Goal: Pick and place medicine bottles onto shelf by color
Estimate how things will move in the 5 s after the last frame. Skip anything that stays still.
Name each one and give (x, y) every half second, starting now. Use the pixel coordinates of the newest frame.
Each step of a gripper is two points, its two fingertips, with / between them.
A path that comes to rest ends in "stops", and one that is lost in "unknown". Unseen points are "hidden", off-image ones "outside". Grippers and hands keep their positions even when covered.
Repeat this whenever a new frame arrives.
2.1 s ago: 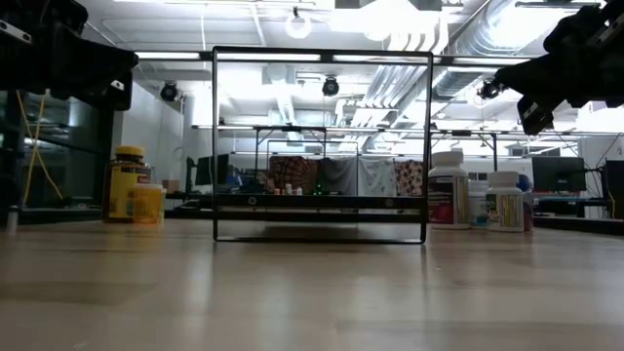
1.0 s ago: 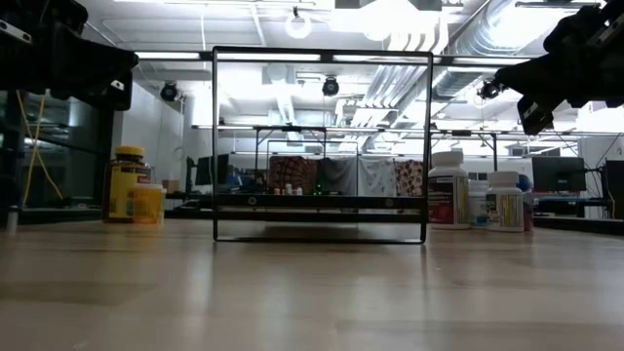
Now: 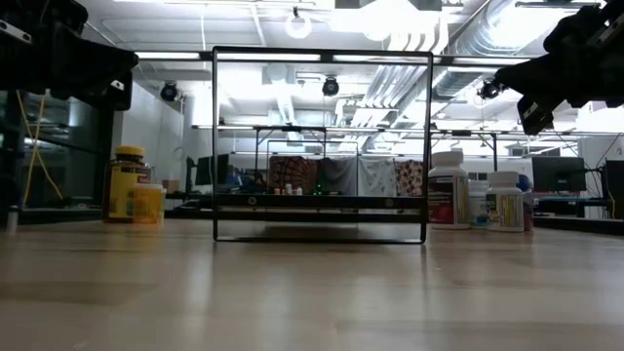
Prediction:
amber supplement bottle with yellow cap and label: (127, 185) (127, 185) (127, 185) (127, 185) (127, 185) (127, 185) (127, 185) (127, 185) (130, 185) (128, 165) (161, 116)
robot's left gripper: (133, 57)/(132, 57) (133, 51)/(133, 51) outside (190, 44)/(200, 22) (128, 108)/(158, 111) (112, 127)/(145, 132) (112, 150)/(147, 152) (112, 154)/(146, 156) (119, 155)/(140, 156) (118, 132)/(138, 132) (149, 88)/(166, 83)

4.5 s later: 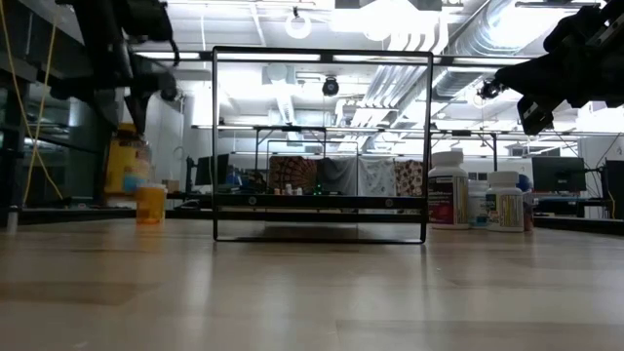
amber supplement bottle with yellow cap and label: (128, 165) (161, 116) (228, 148) (284, 174) (284, 174) (280, 174) (281, 174) (282, 174) (284, 174) (291, 175) (299, 175)
robot's left gripper: (118, 132)/(138, 132) (149, 88)/(166, 83) (243, 99)/(255, 94) (278, 109)/(287, 106) (273, 89)/(279, 85) (259, 95)/(279, 75) (236, 135)/(262, 121) (247, 154)/(275, 138) (247, 176)/(275, 168) (264, 166)/(295, 155) (268, 191)/(299, 184)

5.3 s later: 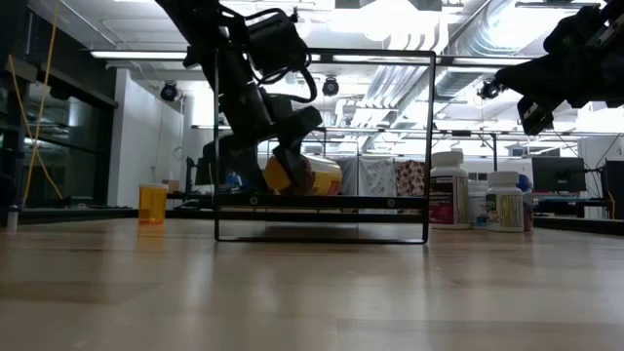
amber supplement bottle with yellow cap and label: (304, 175) (302, 175) (290, 163) (296, 134) (309, 108) (325, 93) (333, 35) (328, 8) (318, 39) (308, 71) (304, 96)
robot's left gripper: (268, 191)/(299, 186) (268, 188)/(294, 186) (262, 174)/(279, 173) (244, 83)/(258, 76) (274, 110)/(288, 100) (285, 86)/(299, 63) (281, 43)/(284, 14) outside (278, 64)/(276, 45) (269, 88)/(273, 79) (282, 126)/(283, 126)
robot's right gripper: (499, 79)/(499, 79) (499, 79)/(499, 79) (499, 79)/(499, 79) (499, 81)/(499, 81) (499, 82)/(499, 82) (499, 82)/(499, 82) (499, 82)/(499, 82) (498, 82)/(498, 82) (492, 51)/(492, 51) (455, 61)/(454, 73) (382, 57)/(386, 81)

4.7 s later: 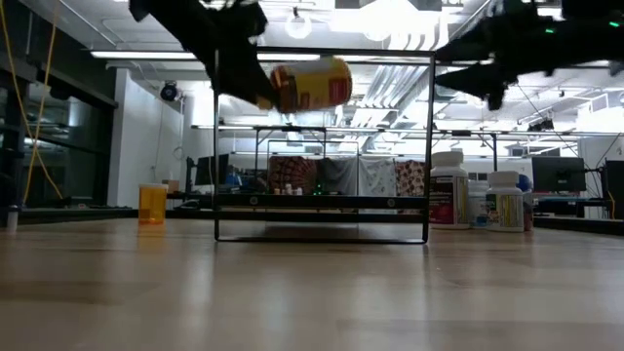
amber supplement bottle with yellow cap and label: (306, 85) (302, 103) (294, 101) (290, 121) (298, 131) (297, 140) (293, 149) stops
robot's left gripper: (273, 107)/(278, 101) (281, 121)/(283, 122) (259, 103)/(257, 104) (252, 123)/(246, 122) (267, 122)/(261, 124) (288, 112)/(283, 114) (296, 109)/(293, 111) (287, 111)/(284, 113) (268, 71)/(265, 64) (245, 31)/(244, 20) (222, 54)/(222, 54)
robot's right gripper: (428, 59)/(431, 82) (363, 58)/(368, 80) (345, 63)/(349, 72) (323, 98)/(327, 98) (313, 126)/(317, 123) (313, 145)/(319, 143) (310, 147)/(317, 146) (319, 142)/(326, 140) (340, 120)/(345, 125) (339, 130)/(340, 131) (324, 148)/(324, 148)

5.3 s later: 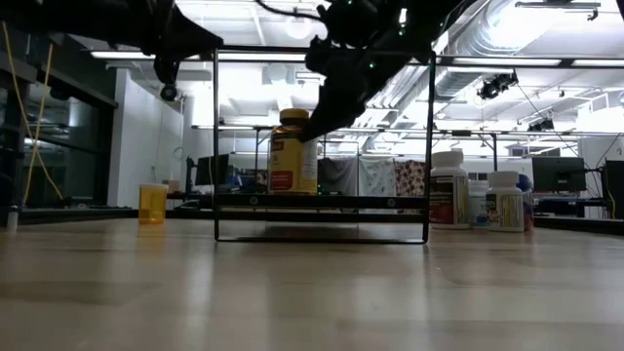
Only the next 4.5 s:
amber supplement bottle with yellow cap and label: (293, 154) (286, 158) (285, 162) stops
robot's left gripper: (222, 43)/(222, 43) (222, 41)/(222, 41) (221, 41)/(221, 41) (222, 42)/(222, 42) (220, 51)/(220, 51) (218, 59)/(218, 59) stops
robot's right gripper: (301, 140)/(301, 140) (282, 138)/(282, 138) (288, 142)/(288, 142) (299, 144)/(299, 144) (344, 121)/(344, 121) (409, 114)/(409, 114) (429, 134)/(450, 136) (433, 154)/(461, 155) (429, 158)/(458, 162) (432, 159)/(460, 162)

